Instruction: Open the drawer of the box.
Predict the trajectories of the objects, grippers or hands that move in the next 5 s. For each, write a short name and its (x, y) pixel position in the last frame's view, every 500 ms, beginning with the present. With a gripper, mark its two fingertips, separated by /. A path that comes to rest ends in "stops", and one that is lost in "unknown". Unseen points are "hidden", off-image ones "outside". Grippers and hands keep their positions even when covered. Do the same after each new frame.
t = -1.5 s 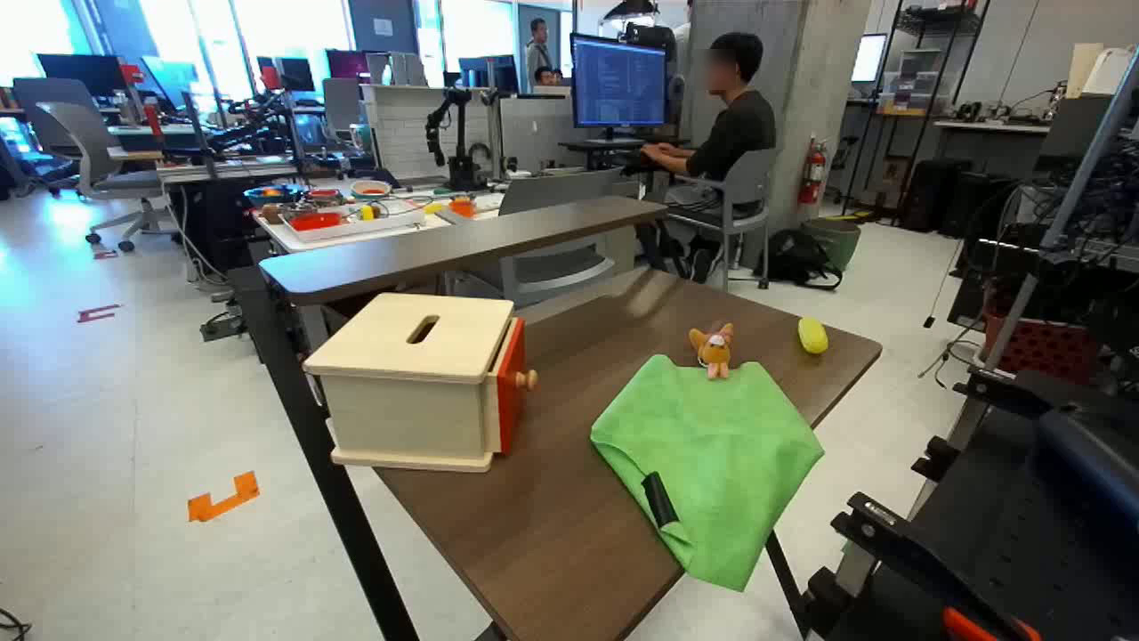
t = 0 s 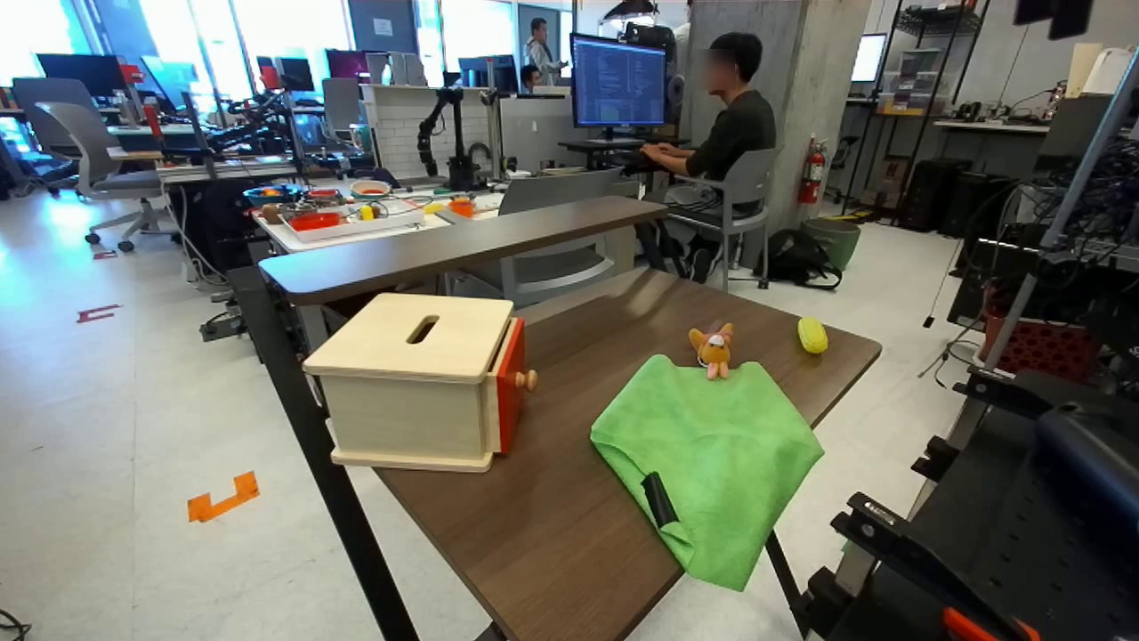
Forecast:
gripper: (1066, 36)/(1036, 25) (846, 120)/(822, 129) (706, 220)/(702, 251) (684, 259)/(682, 296) (680, 289)/(683, 328) (644, 349)/(642, 391) (590, 357)/(579, 399) (548, 363)/(533, 407) (529, 373)/(516, 410) (523, 385)/(519, 399) (527, 385)/(523, 398)

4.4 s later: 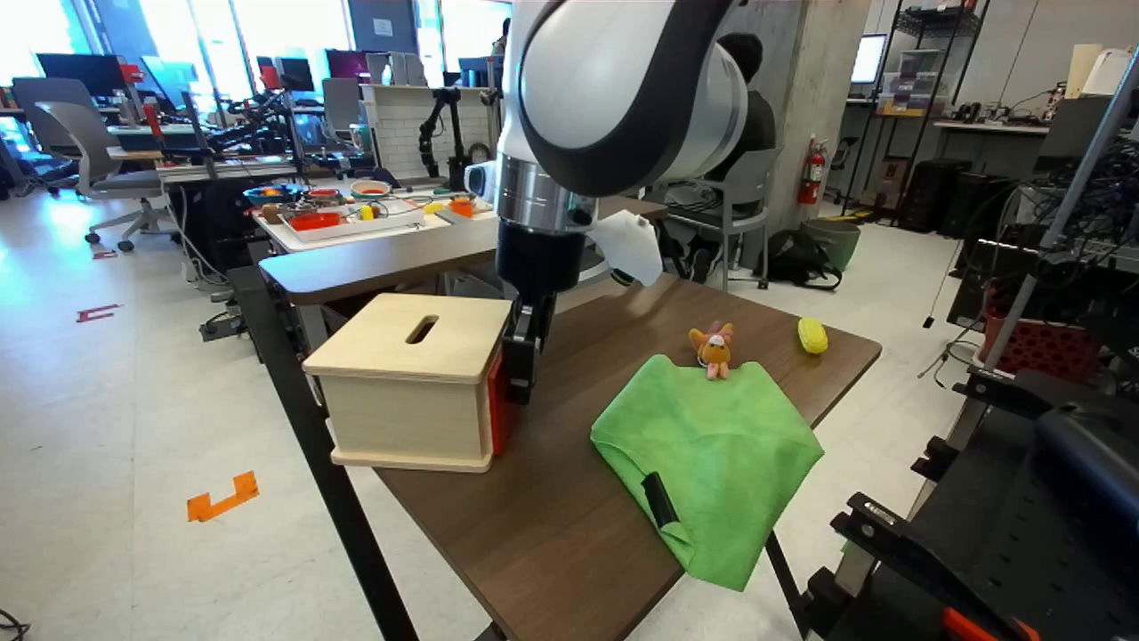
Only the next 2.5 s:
wooden drawer with red front: (434, 381) (442, 381) (457, 382) (484, 384) (511, 385) (525, 386)
gripper: (523, 385)/(518, 401) (525, 384)/(521, 398) (545, 387)/(541, 400) (585, 384)/(583, 397) (615, 372)/(612, 393) (632, 347)/(628, 384)

